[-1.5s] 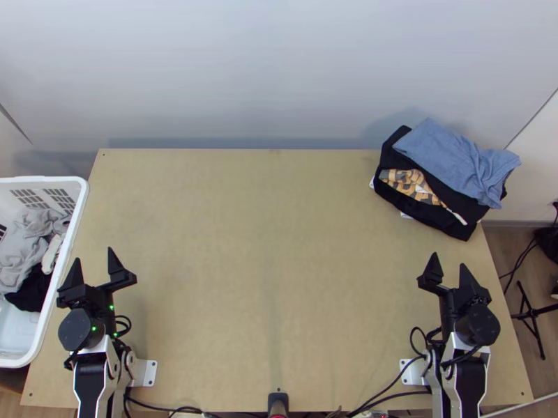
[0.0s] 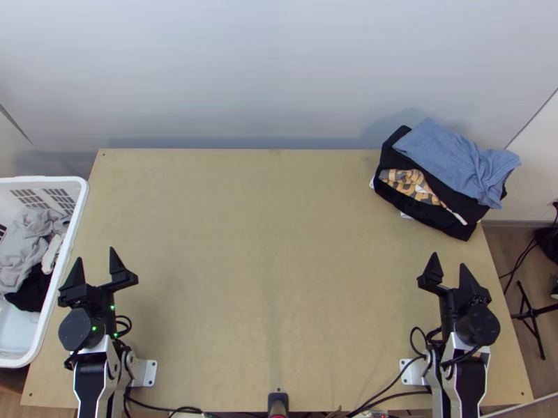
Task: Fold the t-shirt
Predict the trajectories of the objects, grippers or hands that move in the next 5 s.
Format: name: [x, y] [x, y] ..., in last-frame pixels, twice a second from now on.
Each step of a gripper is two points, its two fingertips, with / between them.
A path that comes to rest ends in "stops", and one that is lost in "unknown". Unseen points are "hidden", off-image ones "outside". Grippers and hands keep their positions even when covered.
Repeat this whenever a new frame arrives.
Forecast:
light grey t-shirt: [24, 246] [24, 246] [24, 246] [24, 246] [24, 246] [24, 246] [23, 244] [19, 230] [29, 170] [142, 181] [226, 221]
robot's left gripper: [85, 259]/[118, 249] [53, 252]/[90, 239] outside/[22, 205] outside outside/[19, 222] [21, 255]/[42, 241] [27, 253]/[28, 253] outside outside [123, 139]/[124, 139] [242, 204]/[243, 205]

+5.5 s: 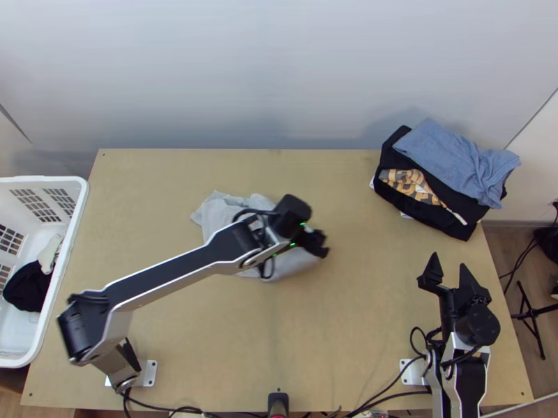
robot's left gripper: [302, 218]/[326, 232] [279, 196]/[309, 216] [190, 178]/[224, 184] [108, 208]/[144, 203] [87, 241]/[122, 231] [92, 258]/[126, 249] [98, 256]/[132, 249] [99, 261]/[132, 253] stops
robot's right gripper: [431, 252]/[461, 264] [431, 252]/[461, 264] [431, 252]/[461, 264] [426, 252]/[455, 262] [405, 254]/[436, 257] [384, 240]/[420, 226] [313, 286]/[323, 250] [290, 309]/[288, 279] [284, 303]/[284, 288] [282, 291]/[282, 284] [285, 286]/[285, 272]

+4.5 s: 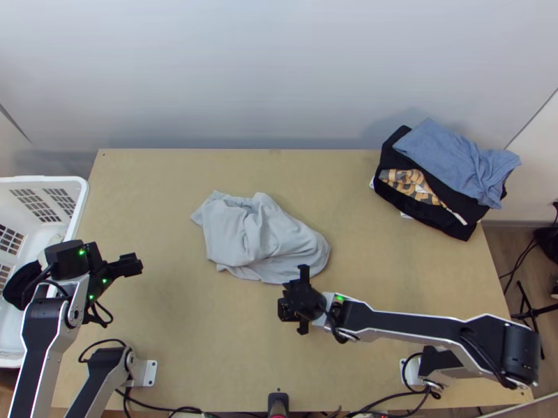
light grey t-shirt: [261, 239] [261, 239] [261, 239] [258, 234] [264, 222] [287, 210] [301, 208] [303, 209] [303, 208] [302, 201] [289, 181]
robot's left gripper: [101, 263]/[134, 255] [101, 264]/[134, 256] [102, 263]/[134, 256] [102, 263]/[135, 256] [109, 259]/[141, 251] [129, 247]/[160, 244] [164, 231]/[193, 236] [211, 209]/[236, 219] [245, 216]/[256, 221] [230, 174]/[231, 174] [163, 121]/[164, 120]
robot's right gripper: [282, 291]/[282, 284] [285, 286]/[285, 272] [283, 281]/[283, 276] [284, 264]/[284, 263] [319, 179]/[320, 179] [370, 145]/[370, 144] [389, 150]/[390, 150] [385, 154]/[385, 154] [386, 152]/[387, 152] [399, 146]/[400, 146] [434, 131]/[435, 131]

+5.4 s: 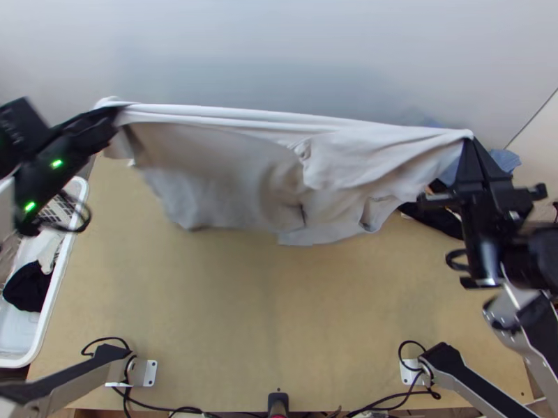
light grey t-shirt: [276, 170] [262, 189] [256, 209] [277, 237] [284, 260] [278, 261] [274, 259] [275, 258] [277, 262] [278, 266] [279, 269]
robot's left gripper: [103, 105]/[103, 105] [58, 118]/[58, 118] outside [18, 181]/[19, 181] [145, 230]/[146, 230] [177, 210]/[177, 210] [179, 197]/[187, 191] [172, 201]/[188, 181] [171, 213]/[181, 187] [187, 229]/[199, 204] [201, 222]/[205, 213]
robot's right gripper: [473, 132]/[473, 132] [489, 163]/[489, 163] [526, 168]/[527, 168] outside [416, 182]/[417, 182] [378, 187]/[378, 187] [384, 180]/[384, 180] stops

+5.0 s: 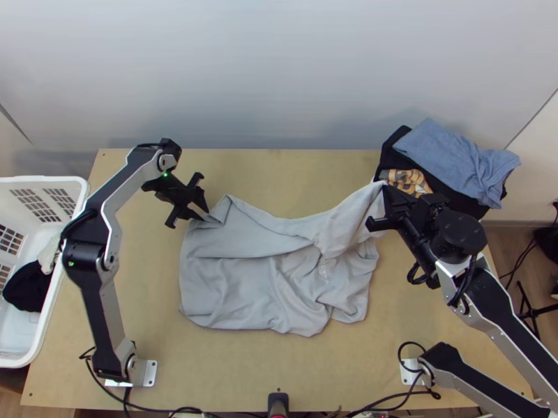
light grey t-shirt: [279, 269] [279, 269] [279, 269] [280, 268] [281, 266] [280, 248] [271, 212] [263, 151] [283, 143] [295, 284] [282, 315]
robot's left gripper: [201, 222]/[205, 213] [201, 213]/[206, 202] [207, 212]/[214, 202] [207, 219]/[214, 209] [206, 212]/[206, 212] [172, 168]/[172, 168] [128, 145]/[128, 145] [59, 79]/[59, 79] outside outside [104, 224]/[104, 224]
robot's right gripper: [383, 183]/[384, 183] [384, 183]/[384, 183] [385, 183]/[385, 183] [389, 181]/[390, 181] [392, 180]/[392, 180] [417, 173]/[418, 173] [418, 168]/[418, 168] [445, 64]/[445, 64] outside outside [437, 234]/[437, 234]

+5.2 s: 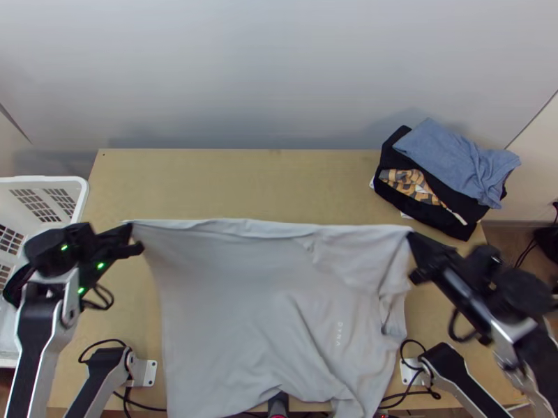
light grey t-shirt: [275, 313] [275, 293] [277, 264] [277, 241] stops
robot's left gripper: [130, 224]/[130, 224] [154, 194]/[154, 194] [161, 165]/[161, 165] [166, 153]/[166, 153] [145, 145]/[168, 137] [122, 179]/[147, 171] [123, 229]/[151, 226] [125, 240]/[152, 237] [124, 246]/[152, 245] [134, 282]/[160, 283] [153, 314]/[176, 320]
robot's right gripper: [406, 229]/[406, 229] [387, 186]/[387, 186] [384, 156]/[384, 156] [377, 140]/[377, 140] [375, 131]/[400, 145] [397, 237]/[426, 254] [380, 300]/[403, 311] [377, 287]/[389, 292] [375, 286]/[384, 289] [376, 290]/[378, 291] [377, 288]/[378, 288]

